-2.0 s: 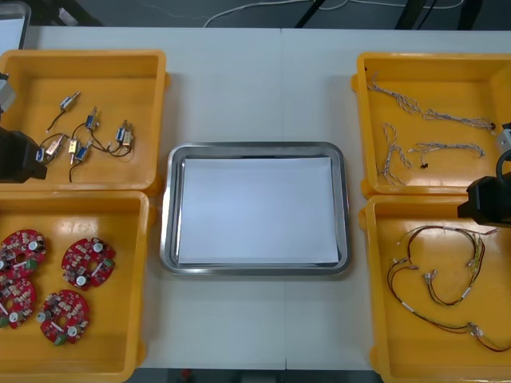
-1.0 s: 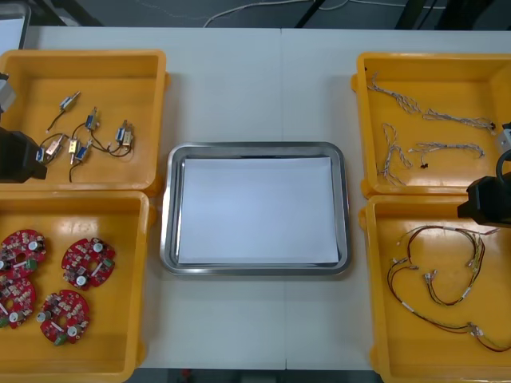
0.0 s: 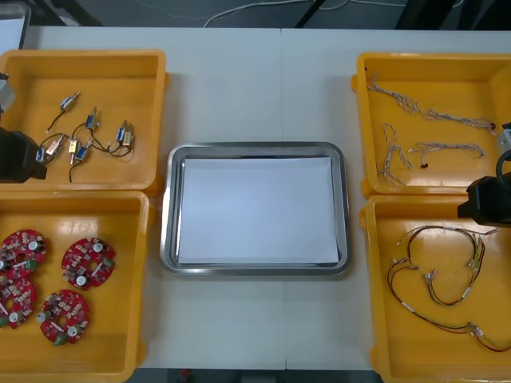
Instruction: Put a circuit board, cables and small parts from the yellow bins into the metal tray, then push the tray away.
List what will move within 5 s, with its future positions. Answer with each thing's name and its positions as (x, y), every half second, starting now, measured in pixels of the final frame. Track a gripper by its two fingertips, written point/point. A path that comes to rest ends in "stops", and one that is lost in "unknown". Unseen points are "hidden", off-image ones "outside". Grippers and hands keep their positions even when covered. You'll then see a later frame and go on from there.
robot's left gripper: (43, 174)/(11, 175) (43, 174)/(11, 175) (43, 174)/(11, 175) (43, 174)/(11, 175) (43, 174)/(11, 175) (39, 202)/(8, 202) (8, 226)/outside outside (37, 241)/(10, 230) (37, 255)/(15, 239) (29, 284)/(6, 270)
robot's right gripper: (460, 214)/(490, 218) (460, 214)/(490, 218) (460, 214)/(490, 218) (460, 214)/(490, 218) (460, 214)/(490, 218) (463, 225)/(493, 230) (467, 238)/(496, 255) (469, 262)/(493, 285) (474, 277)/(497, 301) (460, 277)/(481, 300) (453, 279)/(474, 302)

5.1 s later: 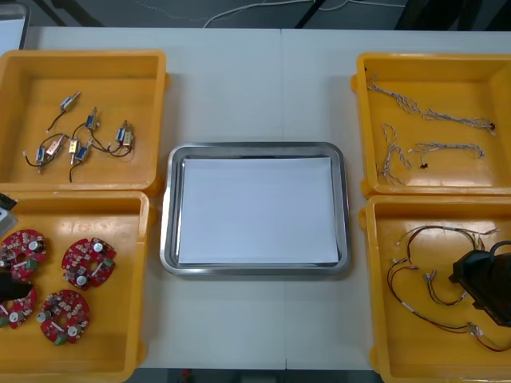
red, black and yellow cable: (458, 271) (458, 271) (459, 271) (463, 271) (467, 272) (465, 256) (463, 239) (454, 237) (450, 236) (449, 232) (449, 231)
robot's left gripper: (28, 289)/(5, 275) (19, 308)/outside (30, 332)/(8, 316) (31, 332)/(9, 317) (47, 330)/(26, 316) (51, 329)/(30, 315) (60, 329)/(38, 315) (60, 334)/(38, 321) (58, 344)/(37, 331) stops
robot's right gripper: (452, 280)/(473, 303) (446, 282)/(465, 305) (454, 294)/(454, 294) (457, 300)/(458, 300) (476, 297)/(477, 297) (490, 270)/(490, 270) (481, 250)/(482, 250) (473, 251)/(473, 250) (469, 247)/(469, 246) (468, 241)/(468, 241) (468, 241)/(468, 240)

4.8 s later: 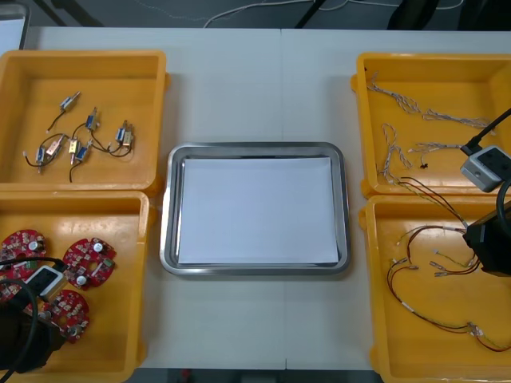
round red circuit board: (63, 317) (63, 317) (63, 317) (63, 317) (63, 317) (63, 317) (63, 317) (62, 315) (61, 313) (59, 310) (56, 303)
robot's left gripper: (61, 342)/(38, 330) (59, 341)/(36, 329) (66, 345)/(44, 333) (67, 347)/(45, 335) (66, 351)/(44, 339) (69, 349)/(47, 336) (71, 343)/(50, 332) (64, 339)/(53, 333) (59, 336)/(56, 334) (61, 332)/(58, 331) (67, 329)/(64, 327)

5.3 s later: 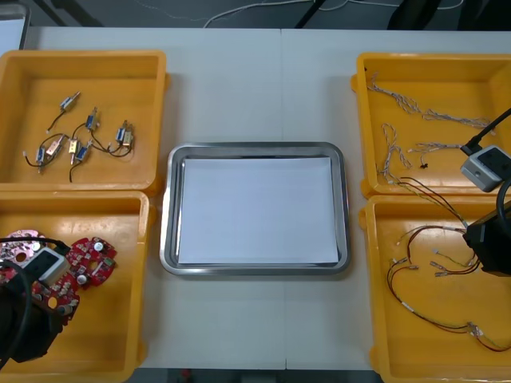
round red circuit board: (54, 298) (49, 271) (75, 257) (108, 245) (142, 234) (160, 228) (178, 223) hidden hidden hidden hidden
robot's left gripper: (57, 323)/(54, 321) (47, 296)/(44, 293) (70, 255)/(66, 253) (116, 248)/(112, 248) (154, 257)/(150, 256) (162, 256)/(158, 255) (193, 242)/(189, 242) (202, 246)/(199, 245) (213, 244)/(209, 243) (214, 251)/(210, 250) (214, 244)/(211, 244)

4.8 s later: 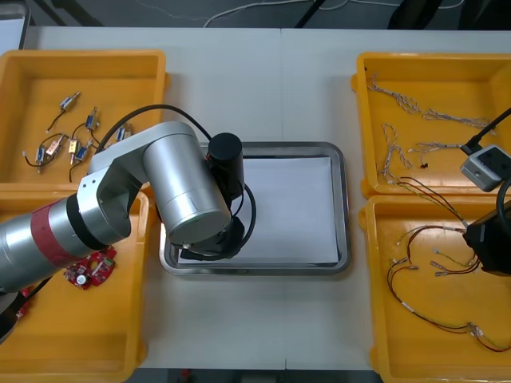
red, black and yellow cable: (449, 231) (449, 231) (449, 231) (449, 231) (459, 212) (414, 207) (356, 207) (309, 213) (290, 228) (281, 243) (278, 247)
robot's left gripper: (215, 246)/(211, 246) (217, 245)/(208, 244) (227, 247)/(202, 242) (221, 227)/(192, 222) (213, 171)/(183, 173) (159, 145)/(129, 143) (107, 165)/(79, 161) (88, 152)/(60, 148) (82, 136)/(54, 135) (49, 131)/(20, 134) (34, 140)/(6, 145)
robot's right gripper: (468, 240)/(468, 240) (468, 240)/(468, 240) (468, 240)/(468, 240) (468, 240)/(468, 240) (482, 224)/(483, 223) (440, 215)/(441, 214) (388, 212)/(389, 212) (331, 204)/(332, 204) (310, 217)/(309, 217) (297, 235)/(297, 234) (294, 246)/(292, 229)

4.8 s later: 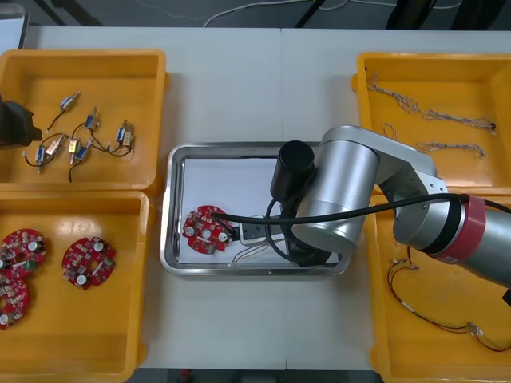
robot's left gripper: (38, 136)/(10, 140) (30, 140)/(3, 147) (31, 147)/(6, 155) (35, 138)/(10, 146) (41, 137)/(17, 145) (40, 140)/(17, 143) (38, 146)/(16, 149) (40, 146)/(19, 150) (40, 149)/(19, 152) (39, 150)/(18, 153) (43, 153)/(23, 154)
robot's right gripper: (295, 240)/(295, 238) (295, 250)/(291, 224) (304, 230)/(303, 203) (336, 183)/(343, 157) (371, 161)/(390, 142) (408, 145)/(431, 127) (431, 136)/(456, 122) (451, 129)/(478, 121) (465, 126)/(495, 132) (454, 110)/(478, 126) (447, 116)/(463, 135)

